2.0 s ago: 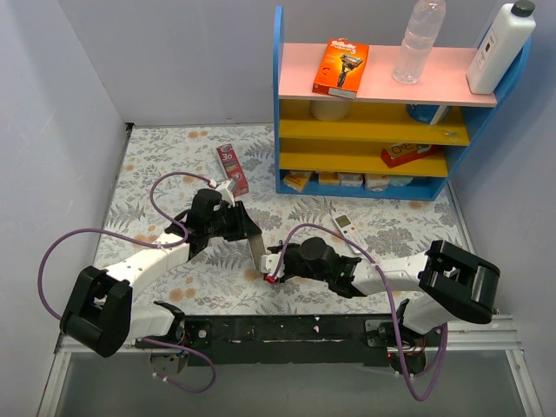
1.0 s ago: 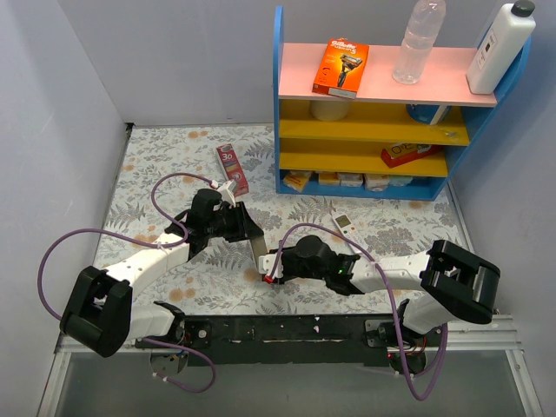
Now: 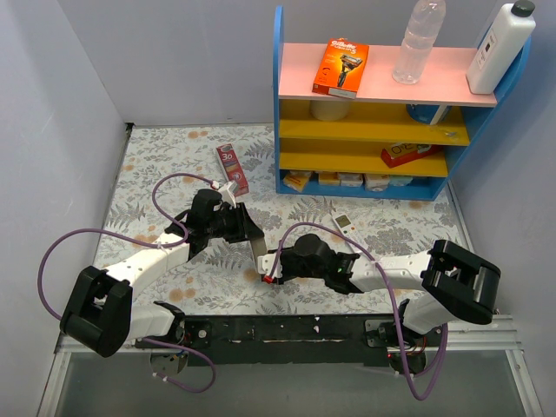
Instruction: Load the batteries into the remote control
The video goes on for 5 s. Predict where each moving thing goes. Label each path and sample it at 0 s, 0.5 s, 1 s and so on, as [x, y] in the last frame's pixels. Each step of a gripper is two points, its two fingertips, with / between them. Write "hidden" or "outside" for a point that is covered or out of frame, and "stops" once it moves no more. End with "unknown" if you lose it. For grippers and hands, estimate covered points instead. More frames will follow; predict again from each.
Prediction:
robot's right gripper: [265, 267]/[264, 256] [263, 260]/[263, 250] [266, 256]/[267, 247] [264, 249]/[266, 241] [266, 268]/[267, 256] [269, 275]/[270, 264] [268, 272]/[269, 263] [266, 270]/[267, 264] [267, 269]/[268, 261] [272, 259]/[273, 254] [273, 252]/[275, 248]

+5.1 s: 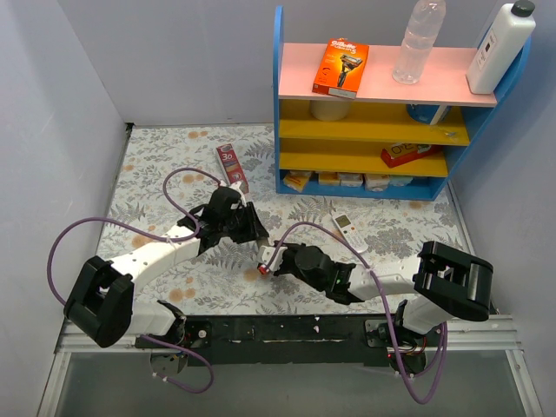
robot's right gripper: [273, 245]/[274, 241] [273, 250]/[277, 240] [277, 266]/[282, 250] [276, 270]/[279, 257] [274, 270]/[276, 259] [275, 273]/[277, 262] [271, 273]/[272, 262] [272, 273]/[274, 262] [273, 274]/[274, 263] [272, 272]/[273, 263] [271, 264]/[273, 257]

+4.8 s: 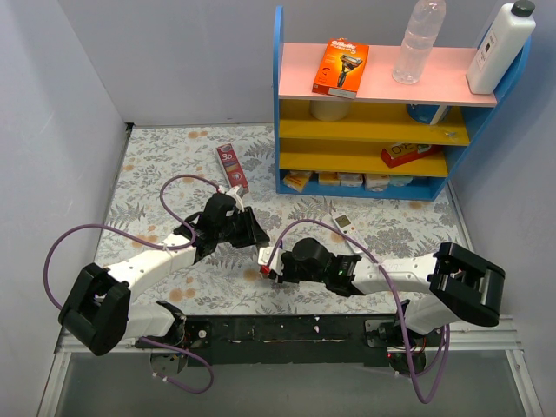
grey remote control: [263, 253] [267, 242] [270, 243] [265, 254] [264, 258] [267, 249] [268, 243] [266, 240] [264, 237] [266, 237] [269, 237]
grey battery cover: hidden hidden hidden [264, 271] [267, 268] [270, 258] hidden hidden hidden hidden [273, 249]
robot's left gripper: [264, 240]/[269, 239] [266, 228]/[272, 227] [271, 233]/[276, 232] [266, 239]/[271, 238] [262, 244]/[266, 243] [269, 236]/[273, 235] [264, 238]/[273, 233] [264, 229]/[272, 224] [267, 227]/[270, 225] [265, 225]/[268, 223] [271, 226]/[274, 225]
robot's right gripper: [271, 269]/[272, 262] [274, 255]/[276, 250] [274, 233]/[276, 229] [278, 235]/[282, 226] [284, 263]/[303, 243] [268, 269]/[285, 252] [268, 263]/[278, 255] [263, 258]/[274, 250] [261, 253]/[273, 246] [262, 246]/[278, 224] [275, 248]/[284, 222]

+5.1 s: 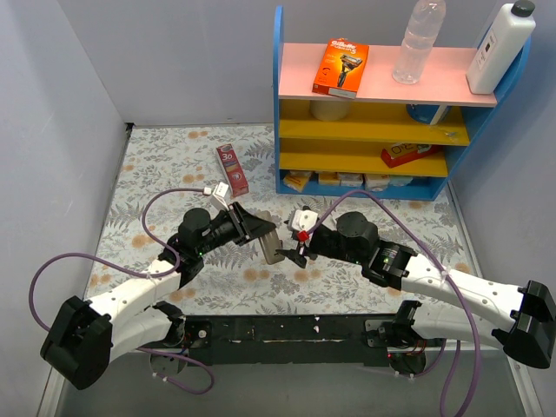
grey remote control: [269, 237] [270, 237] [270, 237] [271, 237] [272, 235] [270, 230] [266, 230] [261, 244] stops
grey battery cover: [273, 249] [273, 249] [273, 249] [273, 249] [275, 247] [273, 243] [269, 243] [263, 255] stops
robot's left gripper: [272, 226]/[275, 224] [273, 228]/[276, 226] [274, 228]/[277, 226] [276, 227]/[279, 225] [278, 226]/[280, 223] [276, 220]/[279, 217] [271, 223]/[275, 221] [265, 233]/[269, 232] [261, 238]/[265, 237] stops
robot's right gripper: [275, 249]/[283, 223] [277, 254]/[281, 228] [276, 256]/[279, 230] [276, 254]/[278, 230] [276, 250]/[278, 230] [277, 242]/[280, 224] [273, 247]/[276, 229] [278, 250]/[280, 233] [277, 260]/[279, 240] [269, 267]/[271, 246] [266, 267]/[267, 247]

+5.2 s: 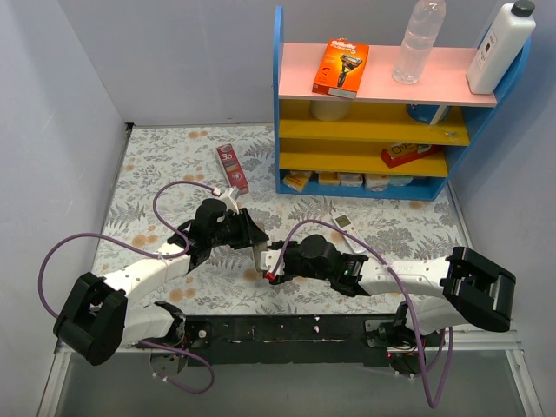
grey remote control: [260, 248] [259, 247] [257, 249] [256, 261] [259, 260] [260, 259] [258, 260] [255, 262] [252, 265] [245, 261] [240, 253]
grey battery cover: [261, 259] [261, 258] hidden [258, 273] hidden hidden hidden hidden hidden hidden [278, 273]
robot's left gripper: [263, 238]/[268, 237] [262, 237]/[267, 236] [260, 240]/[265, 239] [259, 253]/[264, 251] [263, 252]/[268, 250] [264, 251]/[269, 250] [263, 247]/[268, 246] [260, 242]/[265, 241] [252, 257]/[258, 255] [243, 249]/[249, 247] [238, 243]/[242, 241]
robot's right gripper: [265, 266]/[266, 248] [265, 262]/[266, 256] [268, 254]/[269, 251] [269, 263]/[272, 247] [268, 277]/[268, 263] [267, 277]/[267, 265] [267, 268]/[268, 262] [268, 261]/[269, 257] [274, 260]/[276, 255] [281, 277]/[288, 258] [269, 242]/[289, 233]

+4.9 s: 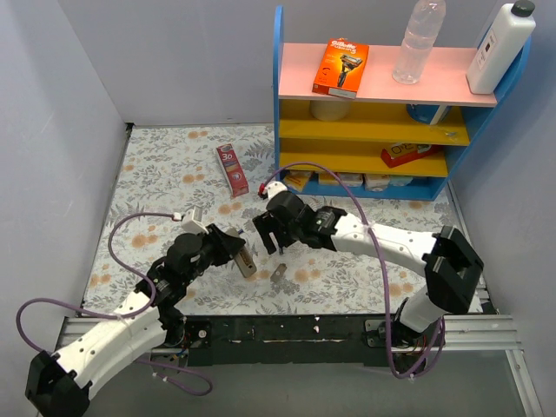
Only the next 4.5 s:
grey remote control: [241, 253] [237, 255] [237, 259] [244, 256] [256, 249] [267, 238] [268, 237] [268, 237] [264, 239] [260, 239]
blue-purple battery: [281, 248] [281, 248] [281, 248] [284, 239] [282, 235] [274, 241] [273, 244] [271, 244] [269, 247] [266, 247]
blue-purple battery: [237, 235] [237, 235] [237, 235] hidden hidden hidden [269, 245] [269, 245] [265, 247] [262, 247]
robot's left gripper: [238, 241]/[243, 240] [236, 243]/[240, 242] [237, 247]/[241, 247] [243, 247]/[247, 247] [260, 238]/[263, 238] [267, 224]/[270, 224] [268, 223]/[271, 222] [268, 223]/[270, 223] [266, 227]/[269, 227] [261, 227]/[265, 226]
robot's right gripper: [265, 243]/[287, 230] [272, 245]/[286, 243] [277, 242]/[283, 241] [283, 238]/[283, 238] [277, 214]/[277, 214] [273, 233]/[273, 233] [267, 228]/[267, 228] [269, 231]/[269, 231] [266, 234]/[266, 234] [262, 235]/[263, 234]

